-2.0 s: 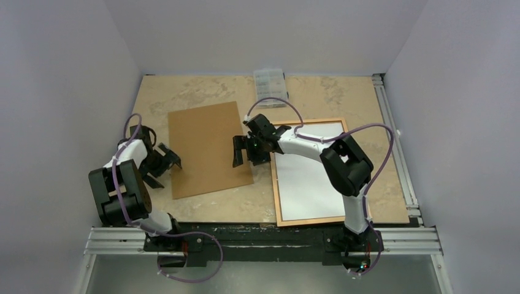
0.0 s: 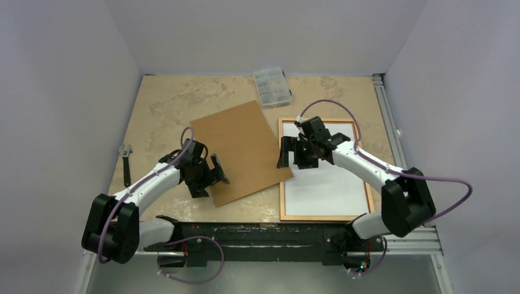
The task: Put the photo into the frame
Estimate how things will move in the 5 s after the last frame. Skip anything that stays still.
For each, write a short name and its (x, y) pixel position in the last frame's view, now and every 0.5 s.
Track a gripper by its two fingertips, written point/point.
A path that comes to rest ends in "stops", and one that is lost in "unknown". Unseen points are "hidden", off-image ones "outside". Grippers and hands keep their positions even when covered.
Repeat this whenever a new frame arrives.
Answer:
brown backing board: (240, 151) (239, 149) (247, 154) (255, 162) (255, 162) (255, 162) (254, 160) (256, 155) (273, 126) (271, 140) (262, 147)
robot's right gripper: (277, 166)/(296, 167) (274, 171)/(289, 171) (276, 194)/(291, 190) (279, 205)/(298, 201) (287, 177)/(304, 180) (282, 171)/(291, 177) (279, 168)/(285, 173) (280, 168)/(280, 168) (293, 142)/(293, 142) (288, 150)/(288, 150) (273, 157)/(274, 156)

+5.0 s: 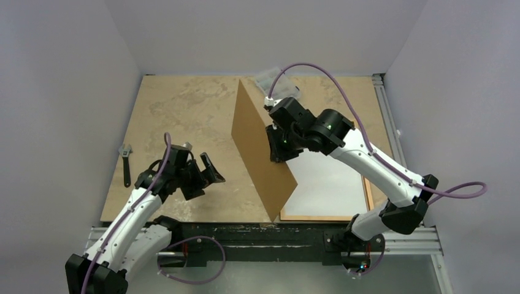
brown backing board: (261, 148) (260, 152) (253, 152) (252, 154) (242, 157) (231, 166) (232, 171) (233, 171) (229, 171) (217, 166) (213, 166)
wooden picture frame: (323, 166) (323, 166) (323, 166) (323, 166) (323, 166) (323, 166) (323, 166) (324, 166) (325, 166) (323, 166) (310, 166)
robot's left gripper: (205, 192)/(223, 180) (207, 185)/(223, 173) (207, 185)/(223, 174) (206, 181)/(222, 170) (206, 178)/(220, 167) (206, 174)/(218, 164) (209, 176)/(218, 167) (210, 178)/(213, 176) (208, 175)/(208, 175) (192, 175)/(192, 175) (187, 177)/(187, 177)
robot's right gripper: (272, 158)/(274, 157) (265, 164)/(272, 161) (265, 161)/(267, 160) (251, 171)/(267, 161) (231, 179)/(248, 166) (226, 187)/(242, 173) (238, 183)/(254, 172) (250, 180)/(265, 173) (269, 180)/(284, 177) (277, 181)/(288, 180) (272, 177)/(274, 177)

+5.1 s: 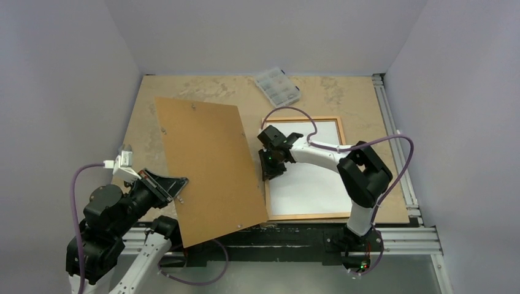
brown backing board: (212, 166) (207, 167) (220, 168) (229, 167) (229, 166) (230, 165) (235, 166) (239, 166) (240, 166) (239, 160) (241, 153)
wooden picture frame: (305, 166) (298, 165) (298, 165) (297, 165) (288, 164) (274, 165) (273, 166) (271, 165) (266, 162) stops
robot's left gripper: (186, 178)/(186, 178) (181, 180)/(181, 180) (193, 178)/(193, 178) (201, 175)/(201, 175) (201, 174)/(201, 174) (201, 174)/(201, 174) (211, 173)/(211, 173) (212, 173)/(212, 173) (213, 172)/(213, 172) (211, 169)/(211, 169) (212, 165)/(212, 165)
robot's right gripper: (264, 179)/(267, 179) (250, 174)/(264, 173) (302, 153)/(318, 158) (327, 161)/(341, 172) (317, 167)/(330, 175) (302, 176)/(315, 183) (302, 169)/(316, 175) (300, 162)/(314, 168) (294, 159)/(309, 163) (302, 163)/(313, 165) (298, 175)/(302, 174)

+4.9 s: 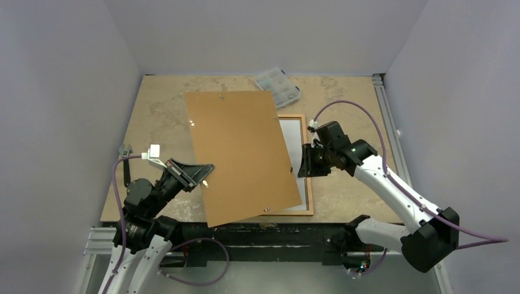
brown backing board: (241, 153) (240, 153) (244, 155) (247, 156) (250, 158) (254, 158) (258, 156) (261, 152) (267, 155) (271, 154) (271, 154)
robot's left gripper: (212, 165)/(212, 165) (212, 163)/(212, 163) (215, 164)/(215, 164) (217, 165)/(217, 165) (222, 166)/(222, 166) (225, 161)/(225, 161) (229, 157)/(229, 157) (232, 154)/(232, 154) (240, 154)/(240, 154) (245, 155)/(245, 155) (246, 155)/(246, 154)
robot's right gripper: (299, 175)/(304, 175) (291, 175)/(296, 174) (287, 165)/(293, 164) (304, 160)/(309, 161) (309, 169)/(314, 171) (311, 168)/(318, 171) (310, 172)/(319, 175) (309, 172)/(316, 174) (307, 174)/(315, 177) stops

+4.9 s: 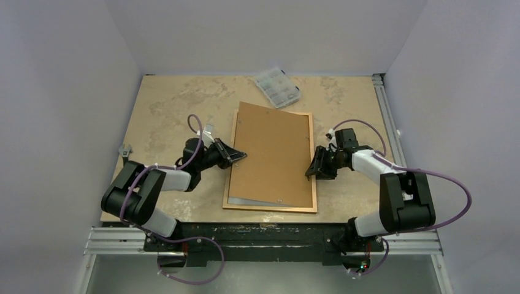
brown backing board: (271, 154) (268, 154) (267, 155) (267, 156) (268, 155) (267, 158) (267, 159) (264, 161) (259, 167) stops
wooden picture frame: (271, 159) (267, 158) (267, 158) (267, 158) (267, 158) (267, 158) (267, 159) (264, 161) (259, 167) stops
robot's left gripper: (246, 155)/(246, 155) (241, 162)/(252, 156) (231, 167)/(249, 163) (230, 166)/(250, 165) (229, 163)/(249, 163) (220, 164)/(240, 166) (216, 178)/(234, 174) (221, 183)/(237, 179) (214, 195)/(233, 190) (211, 185)/(231, 178) (205, 188)/(224, 181)
robot's right gripper: (305, 174)/(312, 177) (303, 175)/(310, 178) (303, 175)/(310, 178) (303, 175)/(310, 178) (300, 174)/(311, 177) (300, 174)/(312, 177) (300, 174)/(312, 177) (293, 178)/(306, 179) (287, 184)/(301, 184) (288, 192)/(302, 191) (292, 184)/(305, 183)

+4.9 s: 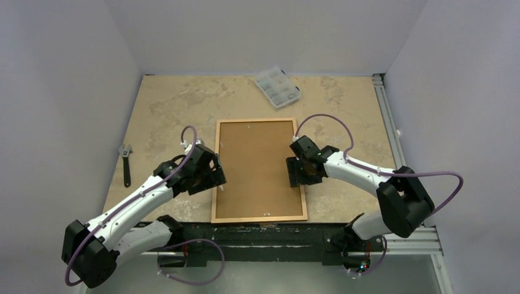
brown backing board: (258, 167) (258, 167) (256, 167) (256, 167) (256, 167) (258, 167) (258, 166) (260, 166) (267, 171) (270, 176) (271, 176)
wooden picture frame: (258, 167) (258, 167) (256, 167) (256, 167) (256, 167) (258, 167) (258, 166) (260, 166) (267, 171) (270, 176) (271, 176)
robot's left gripper: (205, 188)/(224, 181) (205, 191)/(224, 184) (204, 191)/(223, 184) (200, 193)/(220, 186) (206, 193)/(223, 187) (215, 188)/(217, 187) (213, 189)/(220, 187) (215, 189)/(233, 182) (223, 190)/(240, 183) (222, 198)/(241, 191) (216, 180)/(235, 172)
robot's right gripper: (292, 185)/(306, 184) (293, 184)/(301, 183) (298, 183)/(299, 183) (286, 181)/(304, 179) (284, 184)/(302, 182) (284, 185)/(302, 183) (285, 184)/(303, 182) (287, 178)/(304, 180) (292, 189)/(309, 191) (295, 185)/(315, 188) (296, 159)/(315, 162)

